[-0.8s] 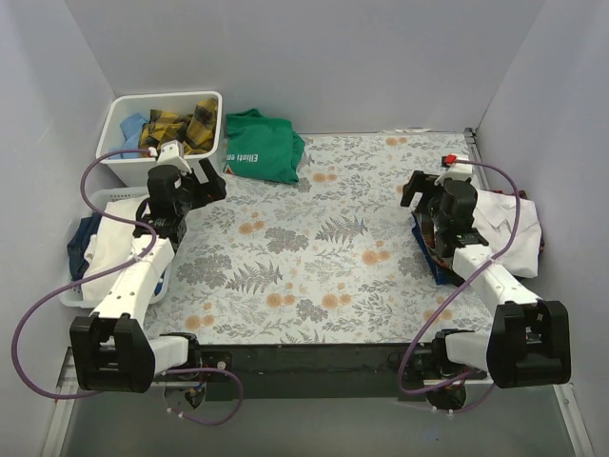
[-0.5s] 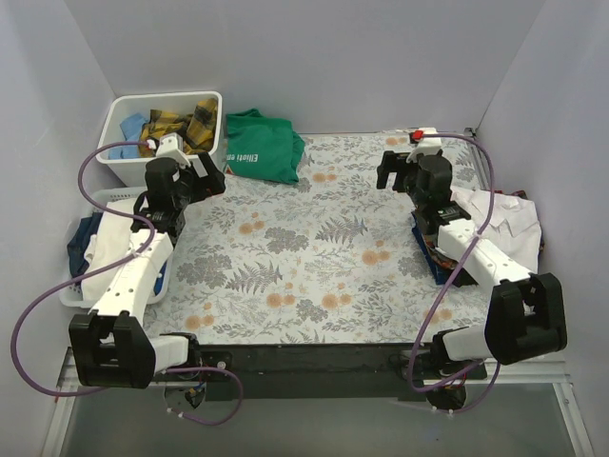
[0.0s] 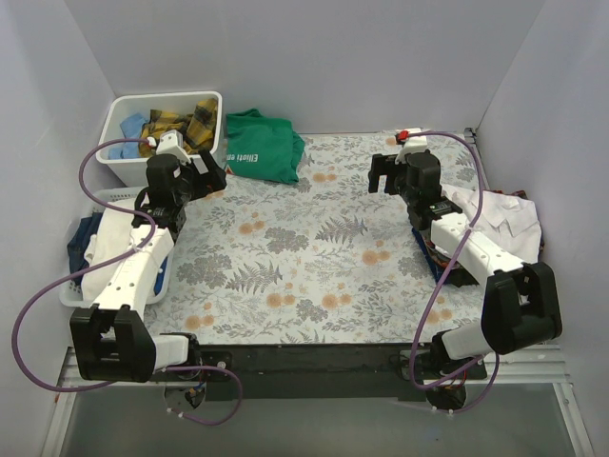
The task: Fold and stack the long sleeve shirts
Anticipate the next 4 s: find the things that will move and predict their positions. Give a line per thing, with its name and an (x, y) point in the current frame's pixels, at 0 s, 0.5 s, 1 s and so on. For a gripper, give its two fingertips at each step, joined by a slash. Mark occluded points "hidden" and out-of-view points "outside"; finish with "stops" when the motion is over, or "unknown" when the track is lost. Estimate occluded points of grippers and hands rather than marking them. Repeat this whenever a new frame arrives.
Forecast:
yellow plaid shirt: (181, 129) (181, 129) (181, 129) (181, 129) (181, 129) (181, 129) (183, 120) (207, 104) (234, 97)
robot's left gripper: (193, 181)/(225, 171) (193, 181)/(225, 171) (183, 153)/(216, 140) (173, 128)/(198, 107) (183, 138)/(208, 122) (197, 134)/(202, 131) (195, 101)/(197, 99) (213, 27)/(215, 27) (314, 83)/(315, 85)
robot's right gripper: (371, 173)/(401, 169) (372, 173)/(402, 170) (375, 156)/(406, 155) (368, 163)/(398, 160) (364, 171)/(393, 167) (363, 176)/(390, 172) (363, 174)/(391, 171) (380, 164)/(409, 164) (409, 159)/(437, 167)

